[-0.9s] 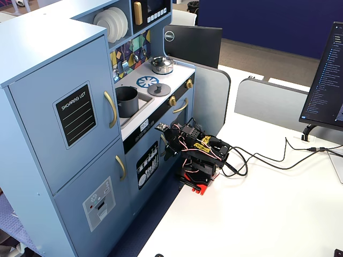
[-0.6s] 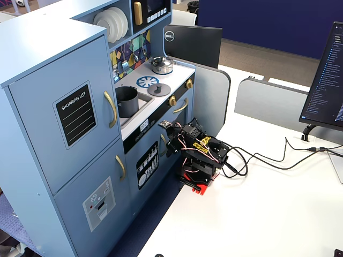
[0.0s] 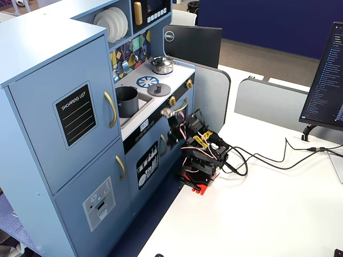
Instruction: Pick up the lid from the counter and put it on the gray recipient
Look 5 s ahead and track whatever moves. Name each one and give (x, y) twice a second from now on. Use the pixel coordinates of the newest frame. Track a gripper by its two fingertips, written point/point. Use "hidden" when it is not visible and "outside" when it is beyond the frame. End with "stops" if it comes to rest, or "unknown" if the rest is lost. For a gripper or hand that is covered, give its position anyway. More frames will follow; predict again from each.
gray round lid with knob: (159, 89) (159, 89) (159, 89) (159, 89) (159, 89) (159, 89) (156, 85) (144, 70) (129, 84) (126, 90) (126, 92)
black robot gripper: (169, 149)/(171, 148) (162, 97)/(165, 96) (158, 92)/(162, 89) (155, 89)/(161, 87) (153, 88)/(160, 86) (153, 87)/(159, 85) (151, 82)/(155, 80) (140, 66)/(144, 65) (123, 79)/(126, 77) (120, 88)/(122, 85) (119, 90)/(122, 86)

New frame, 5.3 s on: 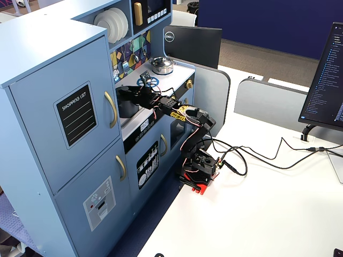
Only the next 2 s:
black robot gripper: (119, 92)/(122, 87) (138, 105)/(141, 102) (158, 119)/(159, 117) (162, 144)/(164, 143) (165, 158)/(167, 158)

